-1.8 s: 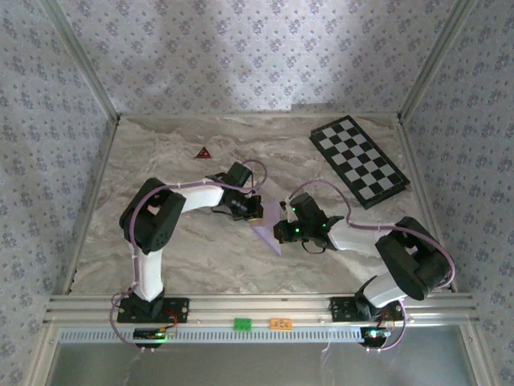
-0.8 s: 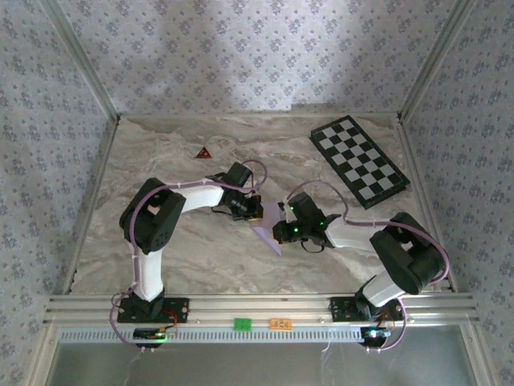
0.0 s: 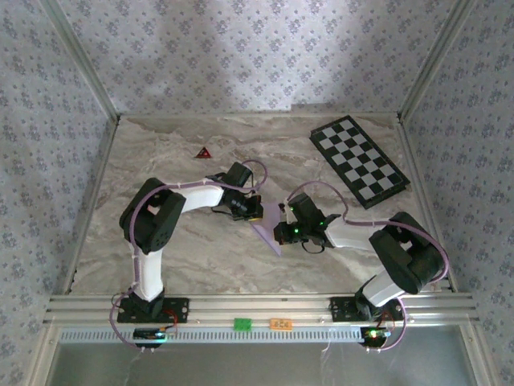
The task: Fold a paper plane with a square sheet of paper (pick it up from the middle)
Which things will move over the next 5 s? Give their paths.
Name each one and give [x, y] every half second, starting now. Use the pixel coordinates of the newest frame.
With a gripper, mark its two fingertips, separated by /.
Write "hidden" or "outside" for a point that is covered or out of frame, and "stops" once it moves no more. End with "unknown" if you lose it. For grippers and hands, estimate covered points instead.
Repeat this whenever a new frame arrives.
robot's left gripper: [261, 218]/[261, 218] [261, 217]/[261, 217] [262, 206]/[263, 206] [255, 216]/[256, 216] [259, 226]/[260, 225] [264, 224]/[264, 224] [265, 227]/[265, 227] [261, 233]/[262, 232] [263, 230]/[264, 230] [262, 235]/[262, 235] [262, 235]/[263, 235]
robot's right gripper: [275, 235]/[276, 235] [275, 235]/[275, 235] [274, 234]/[275, 234] [274, 234]/[274, 234] [273, 232]/[273, 232] [273, 232]/[273, 232] [273, 232]/[273, 232] [273, 232]/[273, 232] [273, 232]/[273, 232] [273, 233]/[274, 232] [276, 225]/[282, 225]

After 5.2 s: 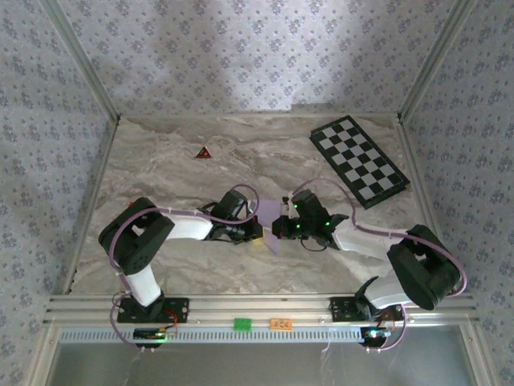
robot's left gripper: [262, 235]/[263, 235] [262, 235]/[263, 235] [262, 236]/[263, 235] [262, 235]/[263, 235] [263, 236]/[263, 235] [263, 235]/[263, 235] [262, 235]/[263, 235] [263, 224]/[263, 224] [254, 228]/[254, 228] [245, 219]/[246, 219] [251, 218]/[252, 217]
robot's right gripper: [272, 229]/[273, 229] [265, 245]/[266, 245] [270, 249]/[270, 249] [265, 246]/[265, 246] [275, 256]/[275, 256] [277, 238]/[277, 238] [269, 244]/[269, 244] stops

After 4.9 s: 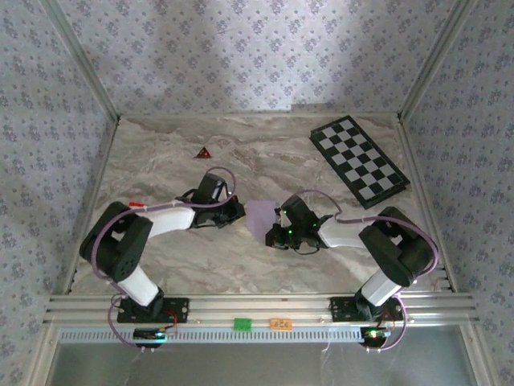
lavender paper sheet: [261, 222] [262, 222] [261, 223] [254, 225] [251, 225] [251, 225] [252, 224] [253, 222] [255, 220] [258, 221] [259, 220]
robot's left gripper: [244, 214]/[245, 214] [261, 232]/[261, 232] [261, 232]/[261, 232] [252, 236]/[253, 235] [226, 221]/[235, 215] [223, 228]/[231, 220] [224, 230]/[233, 220] [232, 222]/[240, 211] [235, 223]/[243, 213] [243, 219]/[248, 212] [246, 215]/[250, 210]
robot's right gripper: [266, 244]/[267, 244] [268, 244]/[268, 244] [266, 249]/[267, 249] [285, 237]/[294, 239] [266, 231]/[277, 231] [265, 229]/[267, 229] [264, 227]/[264, 227] [268, 224]/[268, 224] [270, 222]/[270, 222] [272, 223]/[273, 224] [274, 225]/[274, 225]

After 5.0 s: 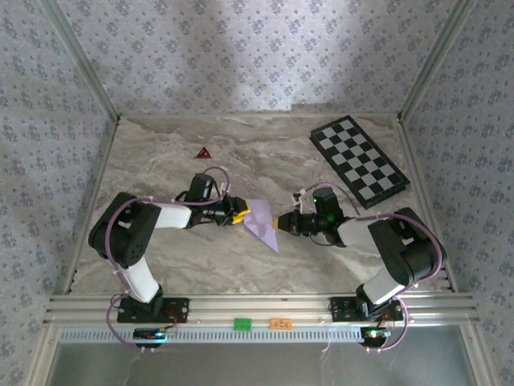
lavender paper sheet: [259, 220] [260, 221] [256, 221] [250, 221] [247, 221] [245, 220] [245, 221] [245, 221] [241, 225] stops
robot's left gripper: [246, 215]/[250, 210] [247, 215]/[248, 213] [242, 216]/[242, 216] [238, 210]/[238, 210] [238, 211]/[238, 211] [238, 213]/[238, 212] [238, 212]/[239, 212] [239, 213]/[239, 212] [228, 219]/[237, 208] stops
robot's right gripper: [274, 225]/[274, 225] [275, 225]/[276, 225] [283, 220]/[290, 220] [266, 241]/[271, 236] [259, 238]/[264, 232] [262, 234]/[265, 232] [261, 235]/[264, 232] [260, 235]/[261, 234] [260, 237]/[261, 237] [255, 236]/[256, 236] [251, 235]/[251, 235]

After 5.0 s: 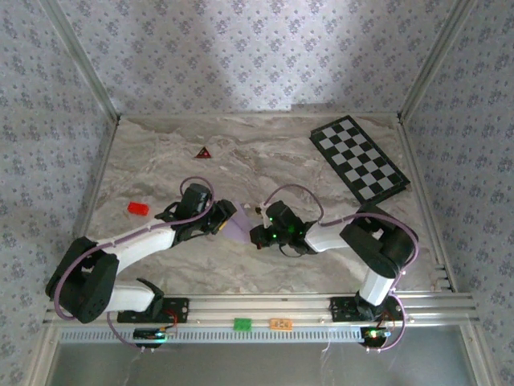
lavender paper sheet: [239, 224] [238, 223] [250, 223] stops
robot's left gripper: [226, 220]/[234, 211] [231, 219]/[234, 215] [236, 219]/[239, 216] [243, 215]/[244, 215] [254, 215]/[255, 215] [254, 217]/[254, 217] [253, 219]/[254, 219] [254, 218]/[254, 218] [254, 218]/[255, 217] [251, 219]/[251, 218] [250, 220]/[250, 220]
robot's right gripper: [251, 235]/[251, 235] [249, 235]/[249, 235] [263, 237]/[264, 237] stops

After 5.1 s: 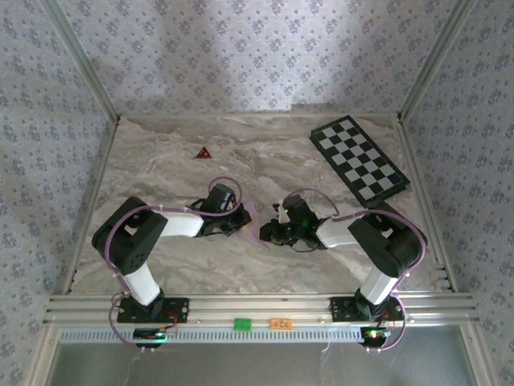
robot's right gripper: [259, 237]/[261, 237] [257, 230]/[261, 232] [260, 233]/[260, 233] [261, 235]/[261, 236] [261, 235]/[261, 236] [261, 235]/[261, 236] [261, 238]/[263, 239] [263, 243]/[264, 243] [263, 245]/[265, 246] [262, 248]/[264, 249] [265, 253]/[266, 253]

